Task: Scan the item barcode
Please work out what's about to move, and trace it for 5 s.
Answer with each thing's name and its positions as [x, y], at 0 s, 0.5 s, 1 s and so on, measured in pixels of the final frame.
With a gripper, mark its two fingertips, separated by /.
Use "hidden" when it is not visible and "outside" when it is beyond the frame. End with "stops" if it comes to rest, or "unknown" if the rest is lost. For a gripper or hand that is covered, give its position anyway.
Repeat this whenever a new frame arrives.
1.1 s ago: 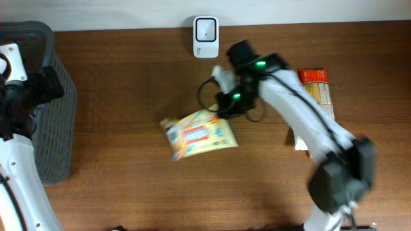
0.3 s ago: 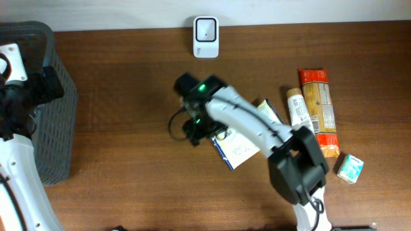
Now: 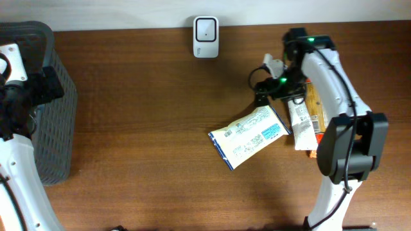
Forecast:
yellow snack bag: [249, 137] [240, 141] [236, 118] [242, 65] [232, 18] [219, 20] [244, 29] [308, 61] [334, 119] [337, 122] [338, 121]
robot's right gripper: [254, 105]/[278, 99] [251, 127]/[259, 126] [244, 97]/[244, 97] [259, 63]/[259, 64] [229, 16]/[229, 16] [213, 21]/[213, 20] [219, 10]/[219, 10] [361, 73]/[361, 73] [271, 84]/[306, 79] [254, 89]/[285, 77] [285, 137]/[322, 126]

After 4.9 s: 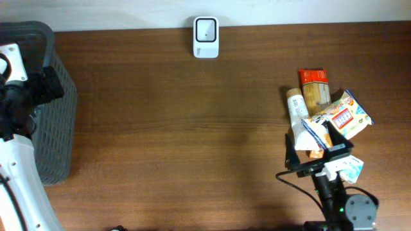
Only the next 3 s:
robot's left gripper: [13, 84]/[54, 74] [13, 84]/[54, 74] [22, 90]/[62, 80] [93, 124]/[130, 127] [88, 150]/[124, 145] stops
robot's right gripper: [289, 132]/[327, 120] [278, 145]/[311, 135] stops

